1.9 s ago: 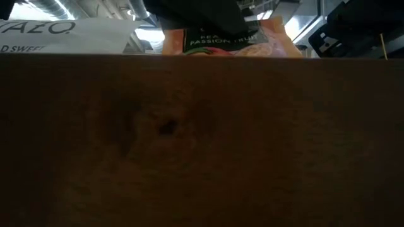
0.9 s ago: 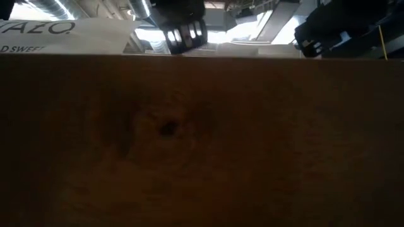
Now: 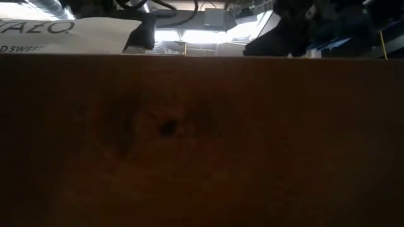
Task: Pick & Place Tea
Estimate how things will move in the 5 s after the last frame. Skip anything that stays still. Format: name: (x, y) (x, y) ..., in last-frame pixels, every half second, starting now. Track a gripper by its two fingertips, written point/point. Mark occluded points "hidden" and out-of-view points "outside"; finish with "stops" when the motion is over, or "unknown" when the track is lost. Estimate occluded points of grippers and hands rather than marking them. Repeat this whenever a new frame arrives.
left gripper: (85, 44)/(133, 69) (83, 74)/(131, 88) (90, 99)/(138, 104) (109, 107)/(157, 110) (114, 107)/(161, 110) (114, 107)/(161, 110) (114, 106)/(161, 109) (115, 98)/(164, 103) (116, 90)/(167, 96) (108, 54)/(152, 70) (104, 27)/(144, 48)
right gripper: (245, 52)/(281, 68) (237, 58)/(271, 75) (230, 60)/(263, 78) (227, 59)/(254, 78) (214, 72)/(231, 87) (186, 94)/(211, 103) (184, 107)/(205, 113) (188, 109)/(202, 113) (191, 110)/(200, 112) (207, 76)/(213, 79) outside

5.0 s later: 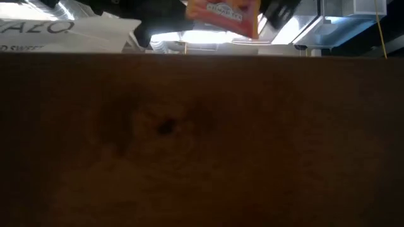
orange peach tea packet: (224, 6) (294, 1) (209, 12) (220, 8) (226, 6) (235, 16) (262, 22) (268, 79) hidden hidden (273, 84)
wooden tea box: (202, 141) (202, 141) (197, 137) (192, 132) (189, 130) (189, 130) (201, 128) (205, 127) (203, 119) (206, 121) (211, 132)
right gripper: outside outside outside outside outside outside outside (322, 19)/(317, 25) outside outside (314, 17)/(304, 25)

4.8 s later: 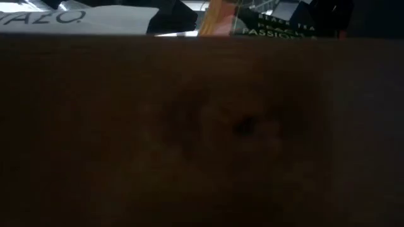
orange peach tea packet: (273, 79) (274, 91) (275, 98) stops
left gripper: (104, 25)/(144, 48) (104, 25)/(144, 48) (109, 34)/(152, 55) (115, 57)/(162, 74) (96, 88)/(143, 97) (102, 104)/(150, 110) (107, 117)/(155, 120) stops
right gripper: (306, 22)/(300, 26) (326, 9)/(311, 22) (328, 10)/(310, 29) (299, 33)/(292, 53) (259, 50)/(275, 69) outside outside outside outside outside outside

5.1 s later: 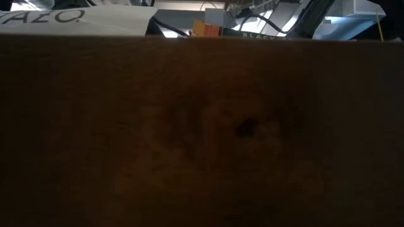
orange peach tea packet: hidden hidden hidden hidden hidden hidden hidden hidden (294, 41) (298, 55) (302, 70)
wooden tea box: (211, 132) (211, 132) (211, 132) (211, 132) (211, 132) (211, 132) (214, 132) (216, 132) (218, 132) stops
left gripper: (107, 117)/(155, 120) (107, 117)/(155, 120) (102, 104)/(150, 110) (111, 63)/(158, 77) (111, 52)/(157, 68) (107, 50)/(151, 66) (107, 50)/(151, 66) (107, 50)/(151, 66) (107, 50)/(151, 66) (107, 52)/(153, 68) (107, 53)/(154, 69)
right gripper: outside outside outside (224, 63)/(230, 66) outside outside outside outside (338, 14)/(331, 18) outside outside

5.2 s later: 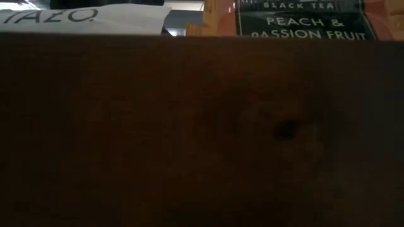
left gripper: (107, 54)/(155, 69) (114, 88)/(161, 98) outside outside outside outside outside outside outside outside outside

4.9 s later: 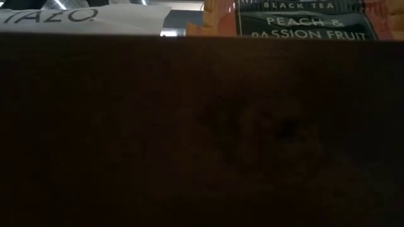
left gripper: outside outside (126, 98)/(174, 104) (128, 92)/(176, 98) (129, 88)/(177, 95) (129, 88)/(177, 95) (129, 88)/(177, 95) (129, 88)/(177, 95) (129, 88)/(177, 95) (120, 76)/(170, 85) (110, 47)/(158, 63)

